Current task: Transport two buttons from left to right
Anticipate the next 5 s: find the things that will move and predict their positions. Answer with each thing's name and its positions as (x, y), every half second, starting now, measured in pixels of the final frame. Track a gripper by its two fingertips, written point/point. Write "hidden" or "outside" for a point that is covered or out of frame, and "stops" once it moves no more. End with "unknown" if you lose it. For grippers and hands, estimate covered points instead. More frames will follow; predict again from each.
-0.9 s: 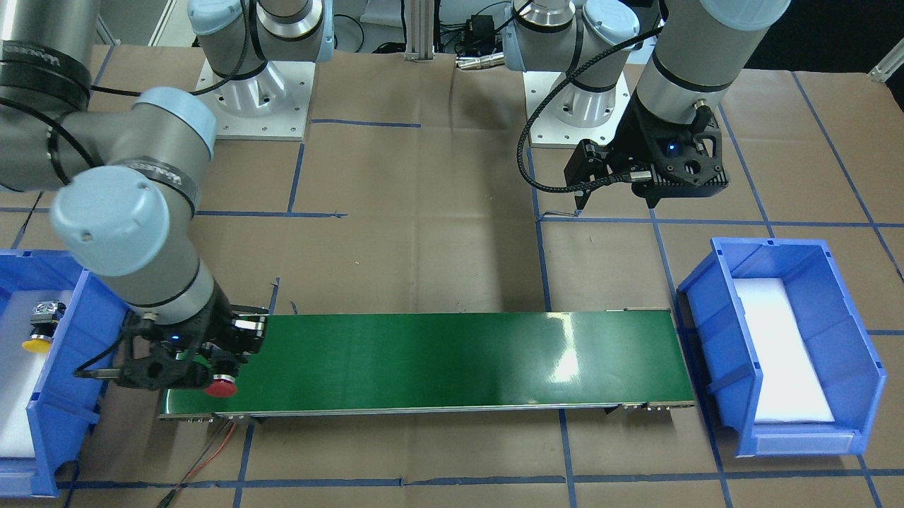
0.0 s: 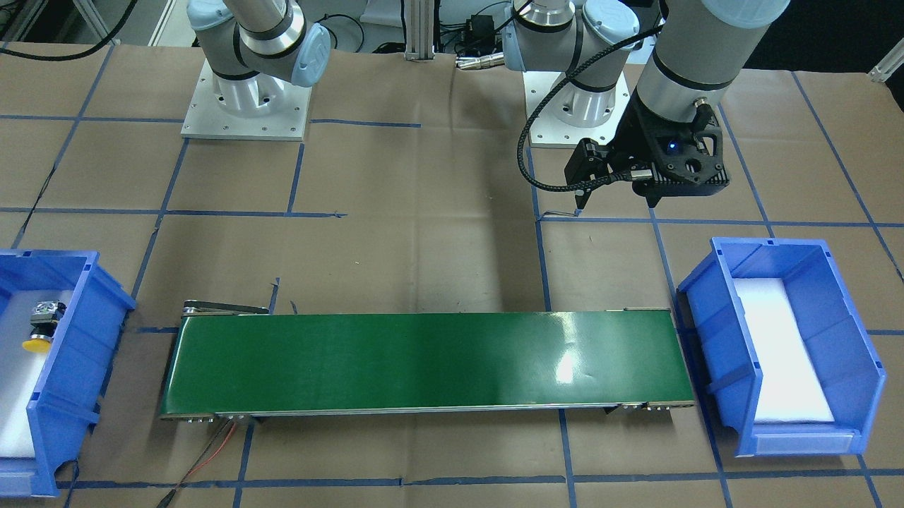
robot's right gripper: outside outside outside (22, 383)/outside (39, 389)/(12, 392) (39, 389)/outside (1, 377)/outside outside (117, 238)/(37, 228) (230, 163)/(156, 159) (257, 156)/(186, 152)

